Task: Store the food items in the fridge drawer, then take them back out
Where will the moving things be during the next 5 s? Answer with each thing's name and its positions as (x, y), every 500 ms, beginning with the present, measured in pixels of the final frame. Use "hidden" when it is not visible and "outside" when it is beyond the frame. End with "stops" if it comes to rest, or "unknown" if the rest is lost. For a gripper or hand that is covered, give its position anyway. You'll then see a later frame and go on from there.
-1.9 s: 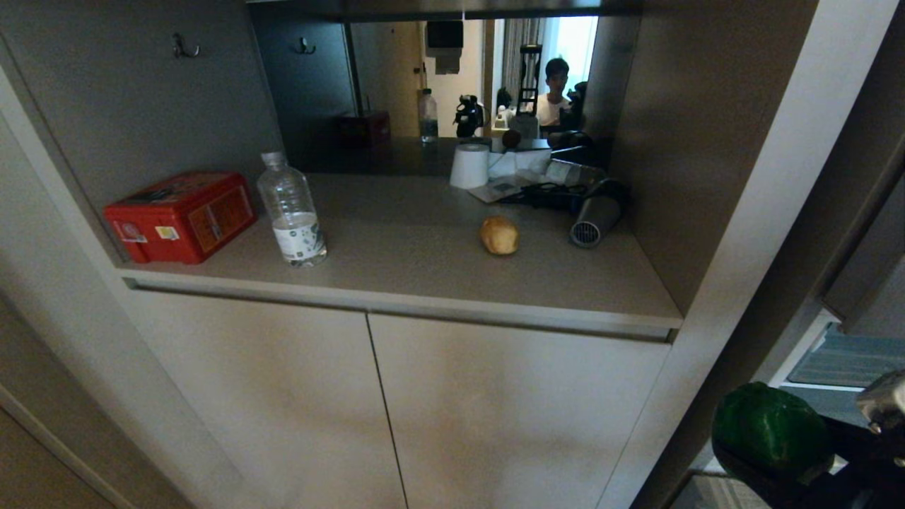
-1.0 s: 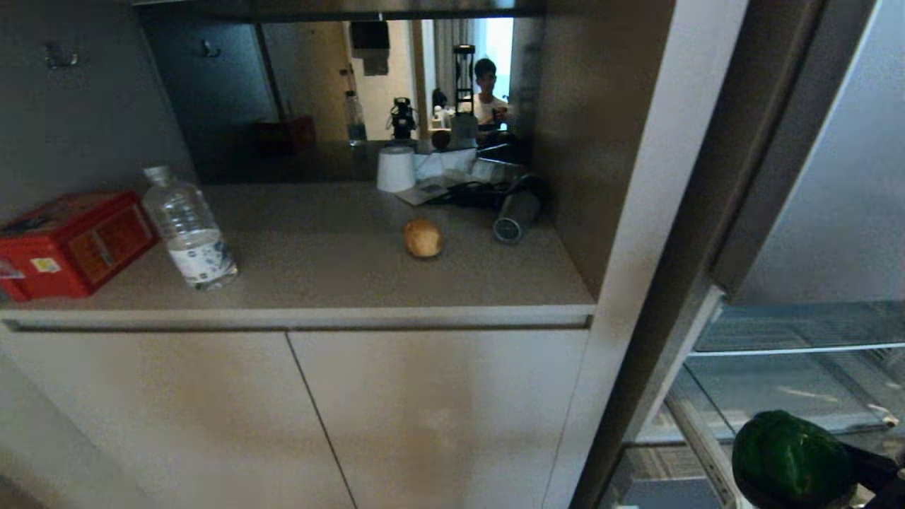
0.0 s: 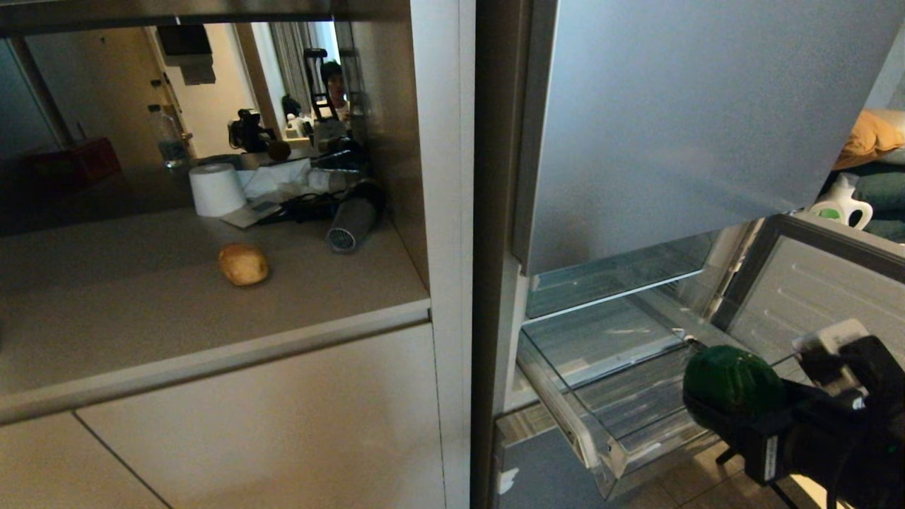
green bell pepper: (733, 389) (717, 359) (701, 351) (687, 345) (679, 344) (674, 345) (670, 352) (665, 363) stops
robot's right gripper: (743, 392) (729, 363) (711, 345) (697, 345) (687, 342) (682, 344) (676, 348) (681, 340) (695, 339) (736, 361) (778, 385)

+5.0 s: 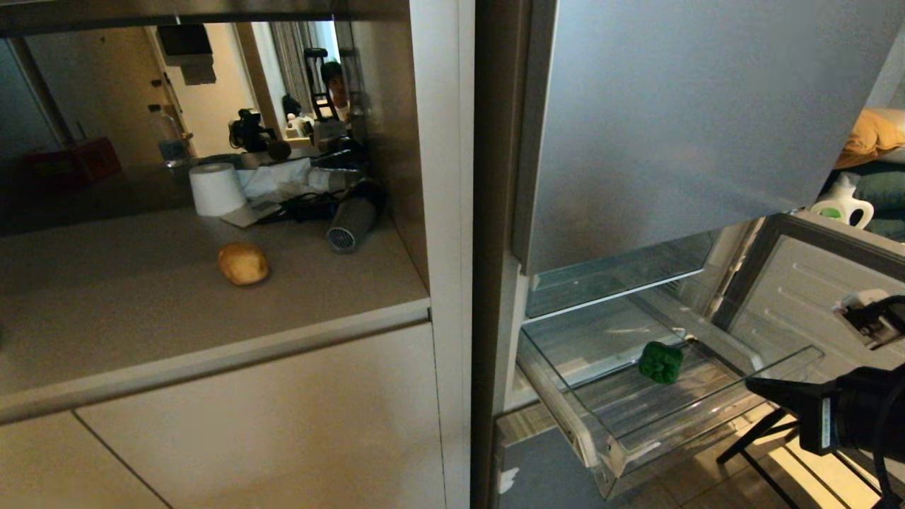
green bell pepper: (660, 362) (721, 383) hidden hidden hidden hidden hidden hidden hidden hidden hidden
golden bread roll: (242, 264) (319, 250) (457, 238) (573, 239) (574, 239) (575, 240) (575, 240) hidden hidden hidden hidden
clear plastic fridge drawer: (658, 385) (740, 416) (822, 452) hidden hidden hidden hidden hidden hidden hidden hidden
robot's right gripper: (778, 385) (772, 402) (747, 443) (715, 441) (670, 317) (612, 255) (584, 215) (583, 211) (581, 220) (580, 230) (578, 237)

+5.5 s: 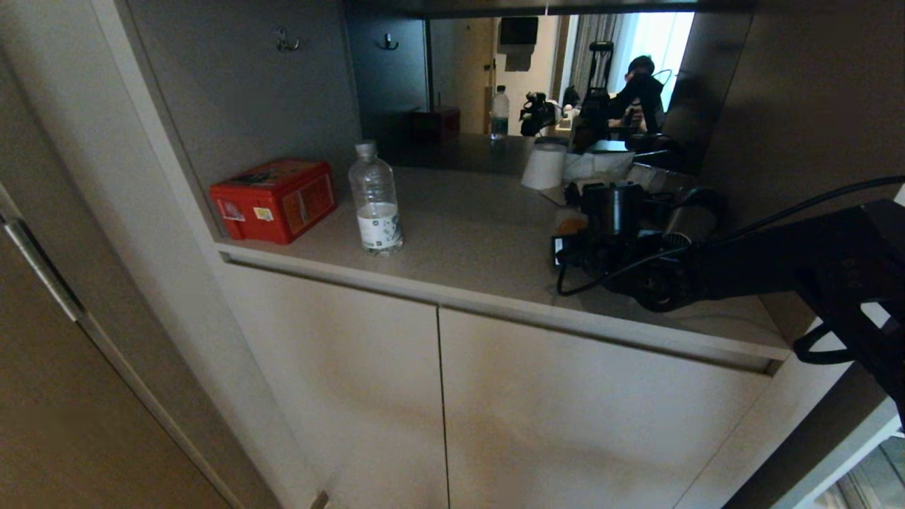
green bell pepper: hidden hidden hidden hidden hidden hidden hidden (659, 363) (634, 355) stops
golden bread roll: (573, 236) (595, 237) (675, 309) (748, 412) (761, 441) (761, 448) (763, 451) (765, 454) (722, 404) (675, 347) (646, 318)
clear plastic fridge drawer: hidden hidden hidden hidden hidden hidden hidden (656, 386) (628, 379) stops
robot's right gripper: (579, 237) (597, 238) (677, 307) (750, 421) (762, 450) (765, 459) (768, 464) (767, 464) (726, 413) (681, 356) (650, 323)

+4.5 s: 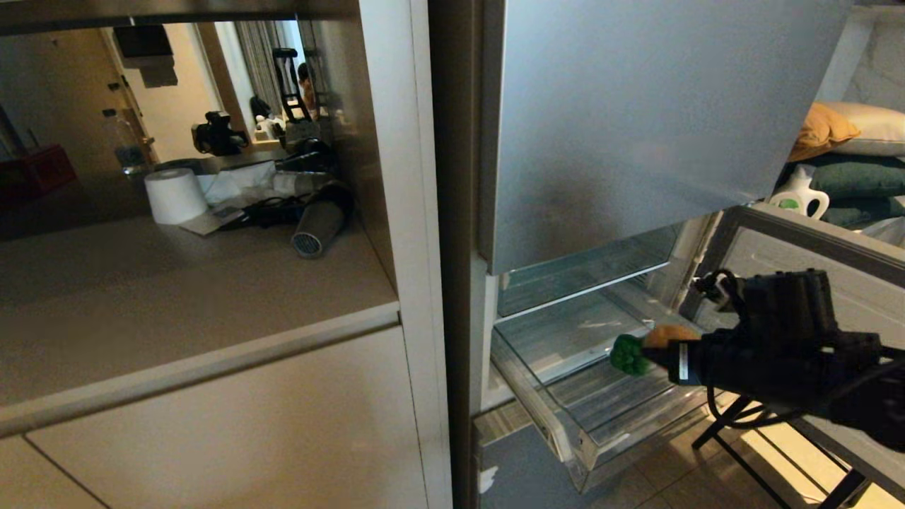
golden bread roll: (672, 344) (645, 319) (625, 321) (614, 323) (609, 341) (607, 366) (589, 359) (579, 359) (570, 361) stops
robot's right gripper: (679, 352) (648, 323) (630, 326) (618, 325) (609, 330) (605, 329) (607, 322) (634, 324) (699, 383) (730, 431) (708, 424)

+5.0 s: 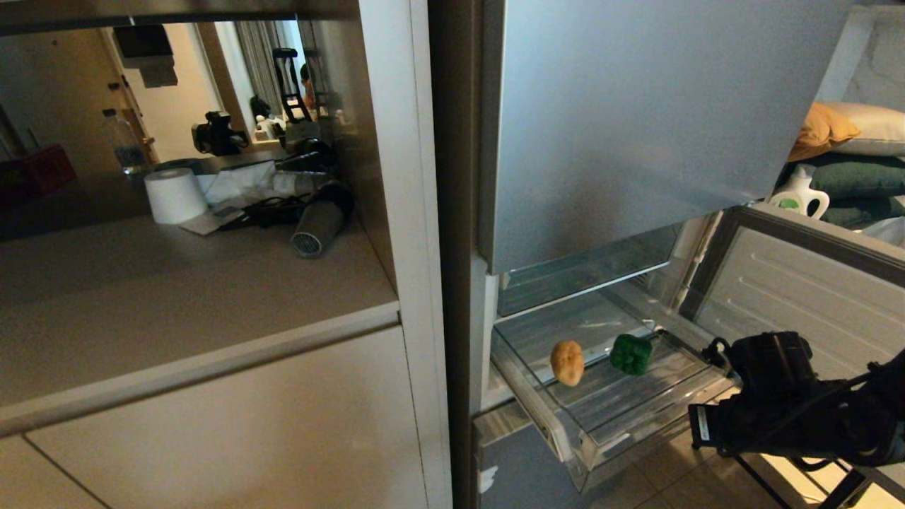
green bell pepper: (631, 353) (614, 341) (587, 317) (569, 301) (565, 297) (561, 294) (561, 294) (561, 294) (557, 294) (523, 293) (436, 298)
golden bread roll: (567, 362) (554, 349) (530, 324) (515, 308) (513, 304) (511, 300) (511, 300) (511, 300) (507, 300) (473, 301) (383, 313)
clear plastic fridge drawer: (624, 378) (607, 362) (586, 339) (573, 324) (571, 320) (568, 317) (568, 317) (568, 317) (564, 317) (528, 316) (434, 320)
robot's right gripper: (708, 424) (678, 394) (636, 354) (609, 332) (601, 323) (608, 332) (695, 352) (834, 436) (882, 495) (886, 506) outside

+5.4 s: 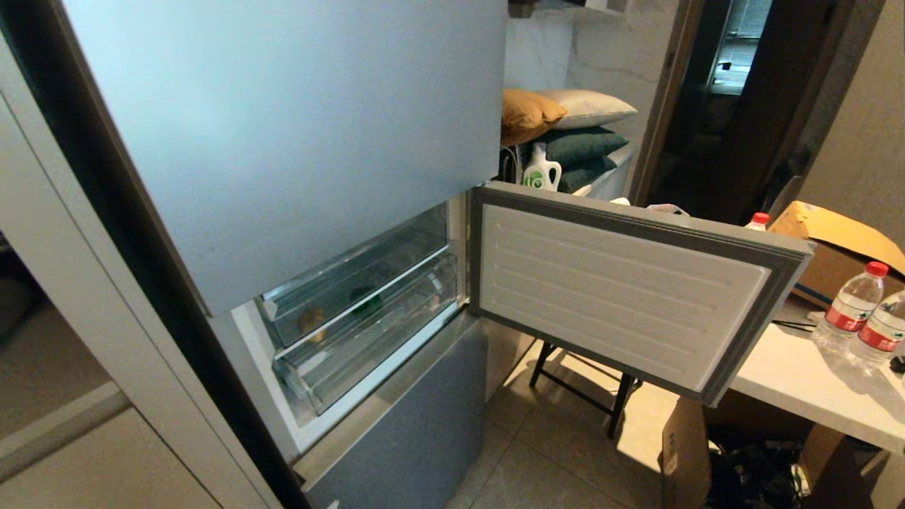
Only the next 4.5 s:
robot's right gripper: outside outside outside outside (865, 291) (847, 281) (836, 274) (837, 274) (846, 280) (884, 260)

